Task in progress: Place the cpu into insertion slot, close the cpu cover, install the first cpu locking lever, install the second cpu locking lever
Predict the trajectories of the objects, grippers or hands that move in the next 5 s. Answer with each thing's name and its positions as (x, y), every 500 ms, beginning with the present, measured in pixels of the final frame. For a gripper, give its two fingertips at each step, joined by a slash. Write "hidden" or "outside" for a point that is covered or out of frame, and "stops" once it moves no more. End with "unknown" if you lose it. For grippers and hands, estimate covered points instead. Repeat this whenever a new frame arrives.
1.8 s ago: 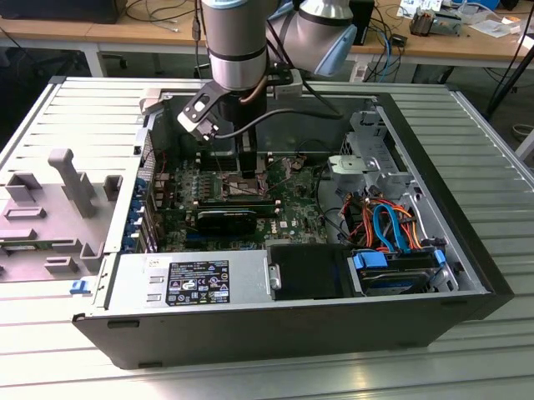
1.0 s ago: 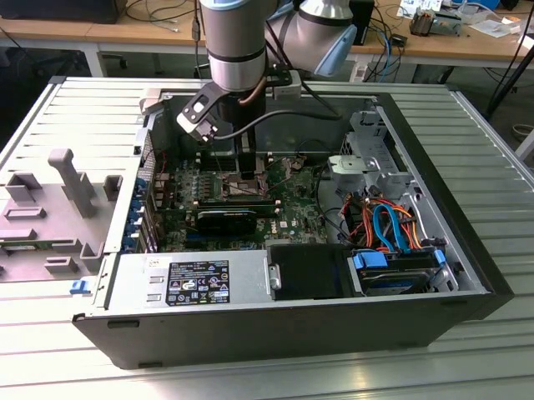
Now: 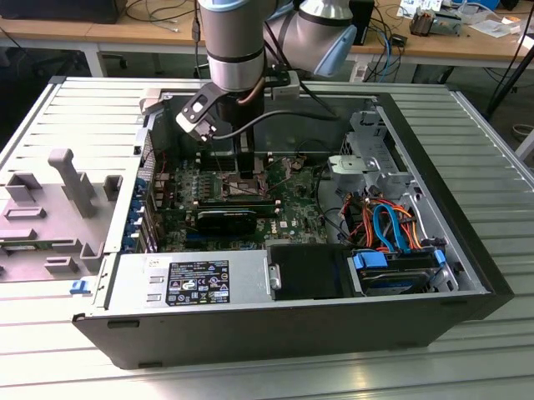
metal cpu socket cover: (254, 170) (253, 171) (252, 171) (251, 173) (250, 174) (249, 175) (248, 176) (248, 177) (246, 178) stops
gripper: (247, 177)/(245, 160) (246, 178)/(245, 161) (246, 178)/(245, 161) (246, 179)/(245, 162) (246, 180)/(244, 163) (245, 182)/(243, 165) (244, 185)/(242, 169) (244, 186)/(242, 170) (243, 188)/(242, 172) (241, 190)/(240, 174) (240, 192)/(240, 176)

